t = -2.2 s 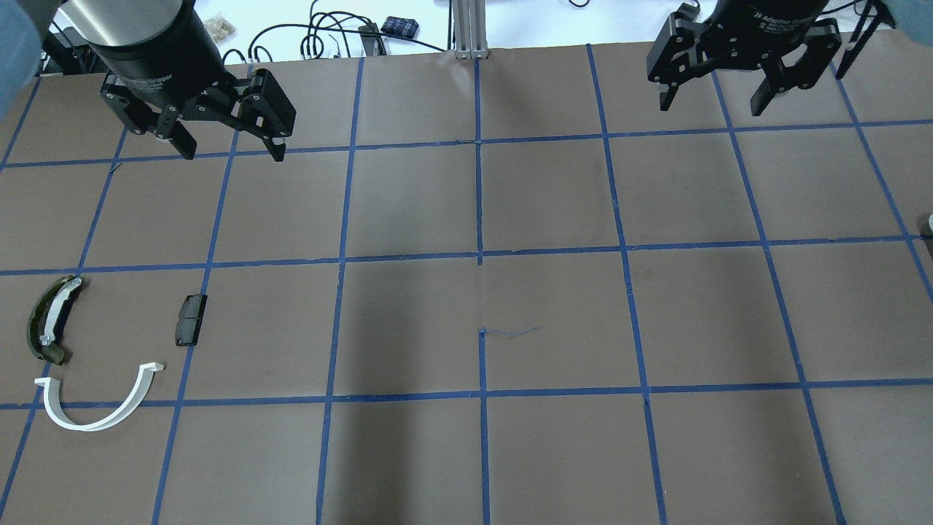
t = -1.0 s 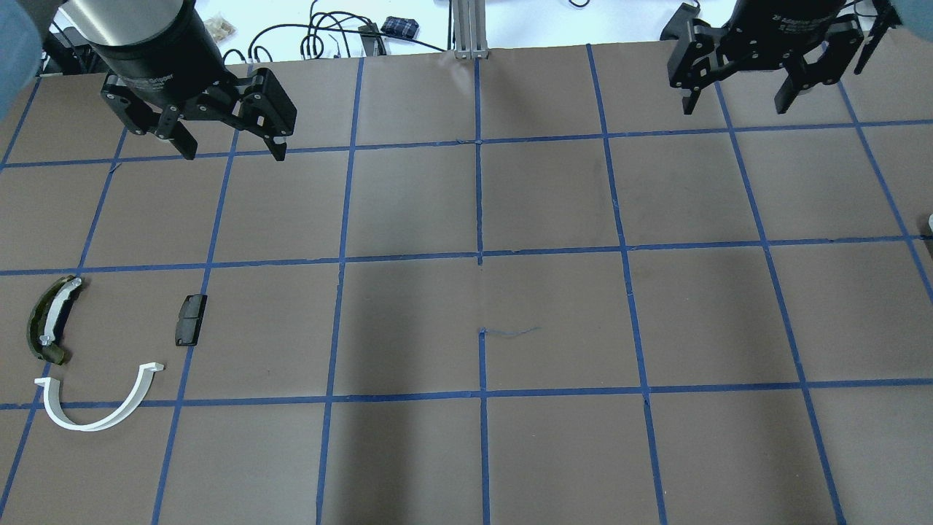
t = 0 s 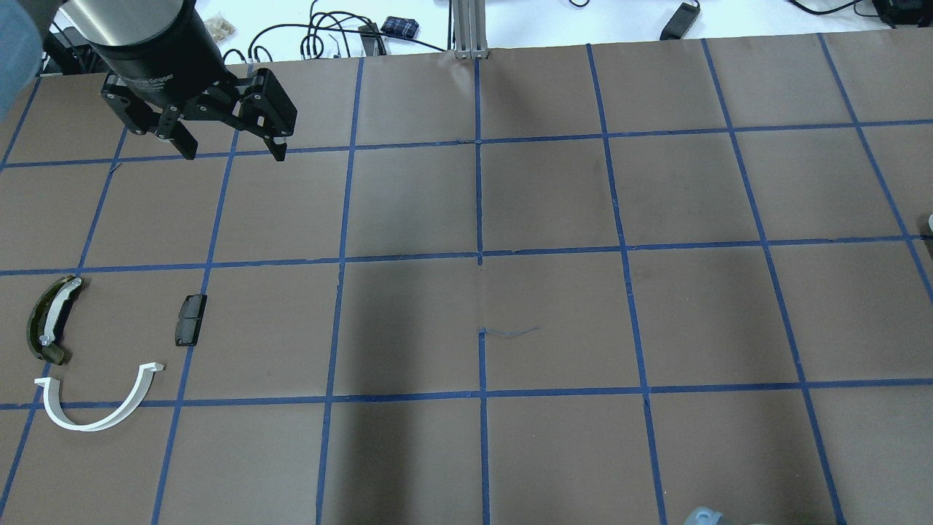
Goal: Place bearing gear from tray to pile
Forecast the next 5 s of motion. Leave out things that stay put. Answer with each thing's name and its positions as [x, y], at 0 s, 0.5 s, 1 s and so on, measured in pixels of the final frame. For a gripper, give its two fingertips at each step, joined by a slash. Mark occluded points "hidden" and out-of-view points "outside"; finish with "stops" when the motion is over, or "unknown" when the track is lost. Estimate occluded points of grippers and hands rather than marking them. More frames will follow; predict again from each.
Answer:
small black bearing gear: hidden hidden hidden hidden hidden hidden hidden hidden [915, 176] [821, 161] [642, 168]
robot's right gripper: outside outside outside outside outside outside outside outside outside [823, 163]/[841, 163] [619, 167]/[637, 170]

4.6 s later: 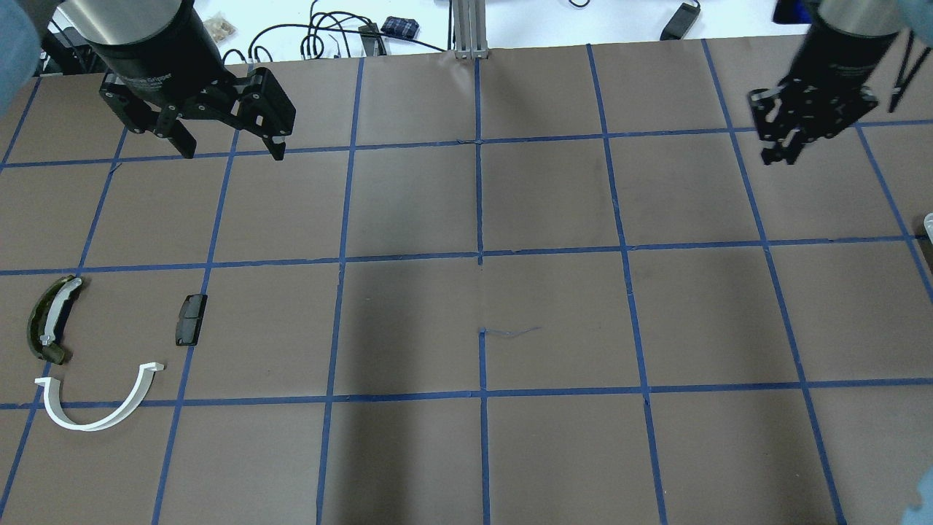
small black bearing gear: [778, 155] [595, 172] [519, 210] [469, 244] [466, 252] stops
robot's left gripper: [197, 152]/[279, 153] [198, 152]/[279, 154] [198, 153]/[280, 154] [198, 152]/[280, 153] [201, 154]/[282, 154] [265, 155]/[341, 154] [384, 181]/[447, 175] [452, 215]/[508, 209] [446, 230]/[498, 228] [429, 239]/[479, 237] [437, 244]/[483, 242]
robot's right gripper: [770, 161]/[789, 160] [582, 175]/[599, 178] [487, 214]/[502, 216] [462, 246]/[475, 248] [457, 238]/[494, 240] [527, 189]/[585, 186] [738, 156]/[803, 141] [918, 181]/outside outside outside outside

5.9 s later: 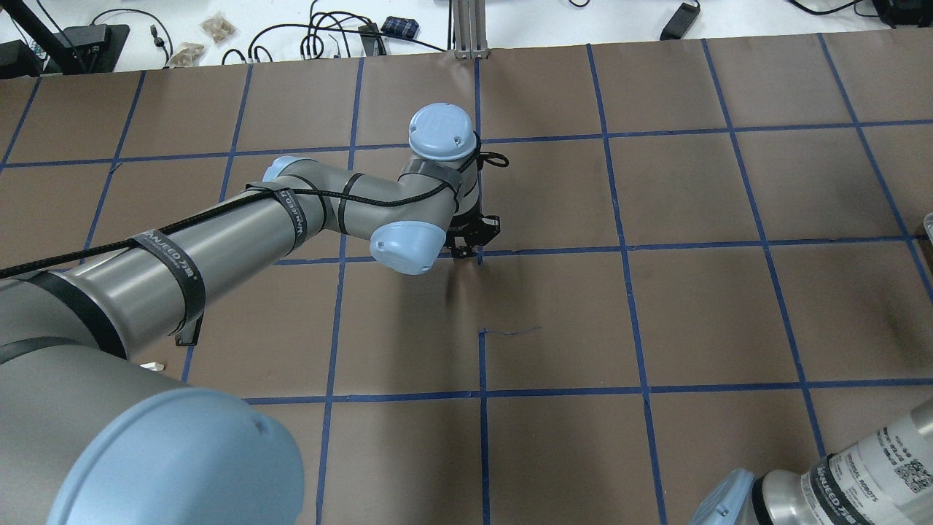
small black bearing gear: [466, 252] [410, 235] [265, 219] [144, 264] [127, 281] [127, 292] [127, 292] [127, 292] [127, 292] hidden hidden
small black bearing gear: hidden hidden hidden [865, 158] [659, 181] [507, 246] [493, 267] stops
robot's left gripper: [456, 251]/[468, 250] [406, 230]/[418, 231] [253, 216]/[266, 219] [142, 259]/[154, 262] [120, 283]/[132, 286] [95, 284]/[136, 294] [101, 245]/[143, 256] [160, 202]/[202, 213] [292, 202]/[342, 201] [424, 223]/[476, 214] [459, 253]/[511, 247]
robot's right gripper: outside outside outside [860, 162]/[877, 162] [636, 183]/[653, 186] [498, 253]/[511, 257] [486, 265]/[504, 270] [480, 197]/[534, 210] [543, 97]/[608, 108] [622, 107]/[699, 110] [632, 116]/[712, 116]

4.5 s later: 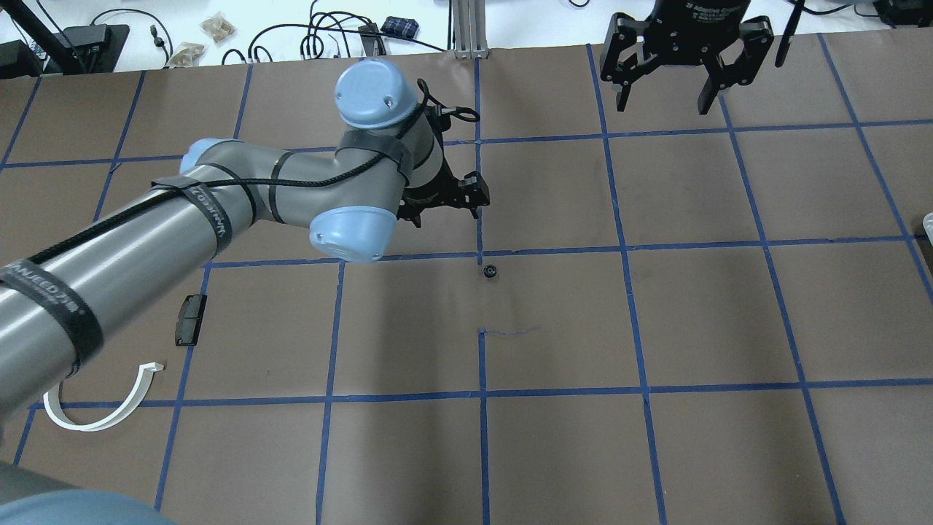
small black bearing gear: [490, 271] [490, 271] [490, 271] [490, 271] [435, 269] [313, 268] [191, 267] [157, 274] [154, 284] stops
robot's left gripper: [422, 222]/[475, 213] [459, 253]/[511, 247] [461, 270]/[507, 265] [478, 271]/[497, 269] [476, 257]/[489, 256] [321, 228]/[334, 230] [177, 262]/[188, 265] [140, 274]/[151, 278] [136, 279]/[151, 283] [113, 248]/[144, 259] [173, 164]/[208, 177]
robot's right gripper: [621, 106]/[698, 109] [632, 116]/[711, 116] [633, 136]/[713, 136] [626, 152]/[707, 152] stops

